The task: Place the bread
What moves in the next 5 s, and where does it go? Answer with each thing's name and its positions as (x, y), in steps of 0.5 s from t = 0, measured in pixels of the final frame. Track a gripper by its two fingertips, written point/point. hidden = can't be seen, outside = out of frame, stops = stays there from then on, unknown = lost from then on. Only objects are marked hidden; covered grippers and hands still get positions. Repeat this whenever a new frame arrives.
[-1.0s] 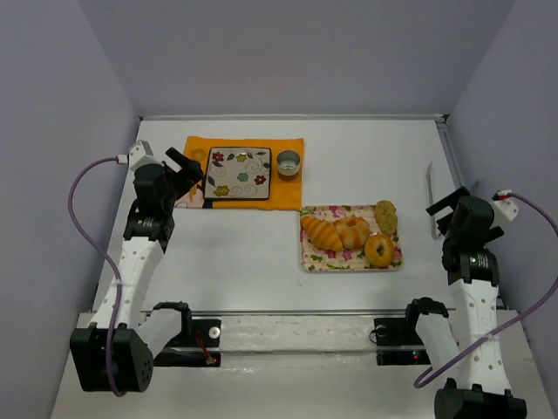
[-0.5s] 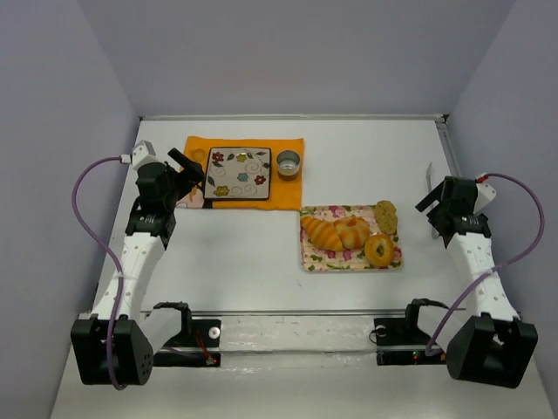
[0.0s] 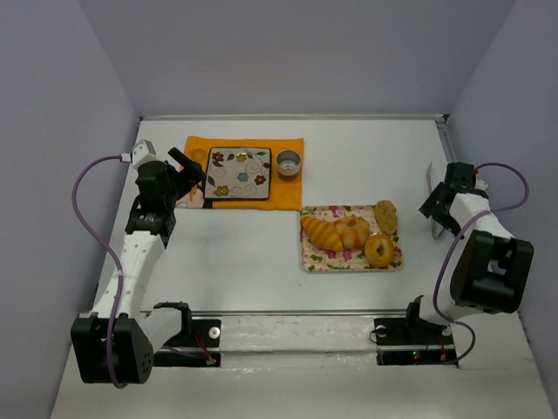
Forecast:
metal tongs: (446, 202) (446, 202) (446, 199) (446, 188) (446, 170) (415, 182) (407, 217) (400, 224) (391, 225) (385, 226) (387, 232)
bread slice: (385, 217) (385, 217) (385, 217) (385, 217) (385, 217) (385, 217) (385, 217) (383, 218) (376, 218) stops
robot's left gripper: (176, 181)/(198, 164) (174, 182)/(196, 165) (166, 180)/(189, 162) stops
robot's right gripper: (431, 217)/(456, 234) (429, 215)/(453, 231) (432, 210)/(456, 226) (439, 204)/(450, 212) (435, 188)/(444, 193) (409, 190)/(419, 194) (403, 232)/(413, 237) (396, 237)/(406, 243) (390, 239)/(399, 242) (381, 243)/(393, 246) (382, 252)/(387, 254)

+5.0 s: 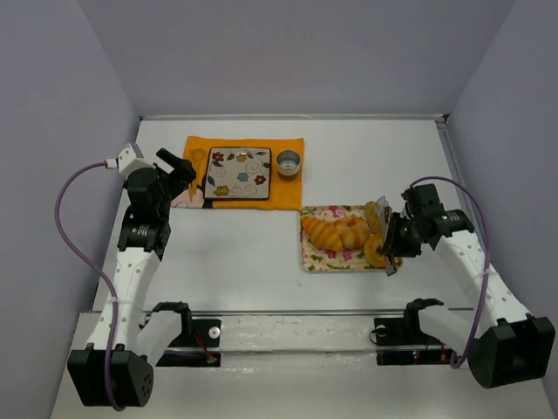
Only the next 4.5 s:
metal tongs: (386, 233) (390, 221) (360, 188) (277, 148) (259, 168) (259, 172) (273, 161) (376, 164) (426, 187) (428, 202)
bread slice: (373, 217) (374, 197) (335, 165) (249, 131) (230, 158) (220, 173) (229, 176) stops
robot's right gripper: (382, 252)/(388, 254) (388, 240)/(391, 240) (365, 213)/(368, 213) (282, 167)/(285, 166) (265, 186)/(268, 185) (266, 187)/(272, 185) (269, 168)/(274, 166) (397, 147)/(403, 149) (423, 207)/(432, 210) (414, 206)/(443, 216)

